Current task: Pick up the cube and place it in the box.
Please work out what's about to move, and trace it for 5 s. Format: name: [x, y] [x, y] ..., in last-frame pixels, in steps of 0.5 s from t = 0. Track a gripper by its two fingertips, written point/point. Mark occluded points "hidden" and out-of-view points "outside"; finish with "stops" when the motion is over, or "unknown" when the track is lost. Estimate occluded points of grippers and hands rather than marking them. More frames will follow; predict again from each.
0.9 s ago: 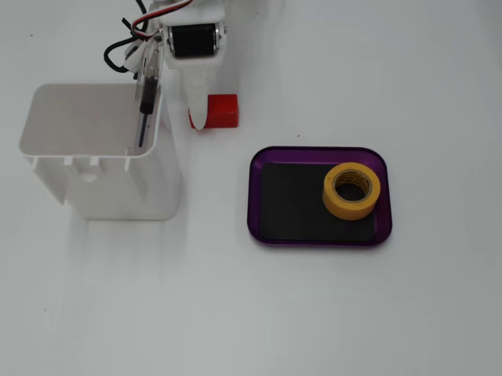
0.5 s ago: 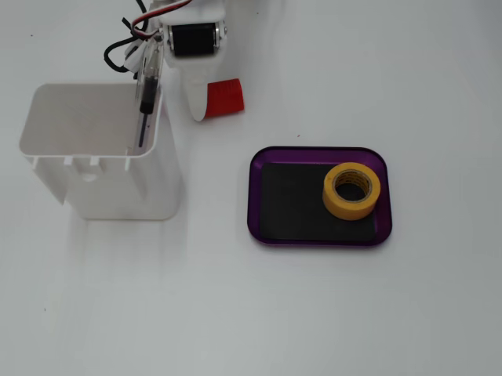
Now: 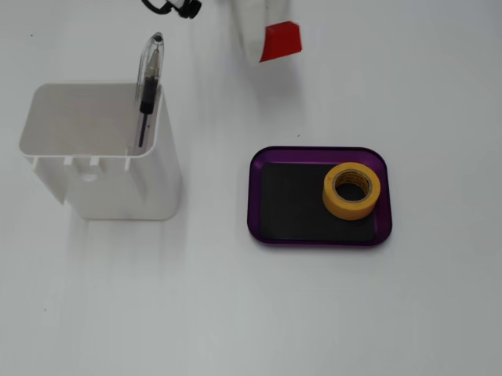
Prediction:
red block: [275, 43] [287, 87] [297, 129] [299, 159] [295, 166] [291, 172] stops
clear pen with black grip: [147, 99] [147, 99] [147, 99] [147, 98] [142, 97] [137, 96] stops
white robot gripper: [253, 65]/[256, 53] [266, 110]/[268, 97] [276, 154]/[278, 138] [278, 172]/[279, 159] [275, 122]/[275, 130] [271, 72]/[271, 100] [264, 34]/[264, 45] [263, 65]/[263, 68] [259, 71]/[259, 72] [259, 67]/[259, 69] [259, 64]/[259, 66]

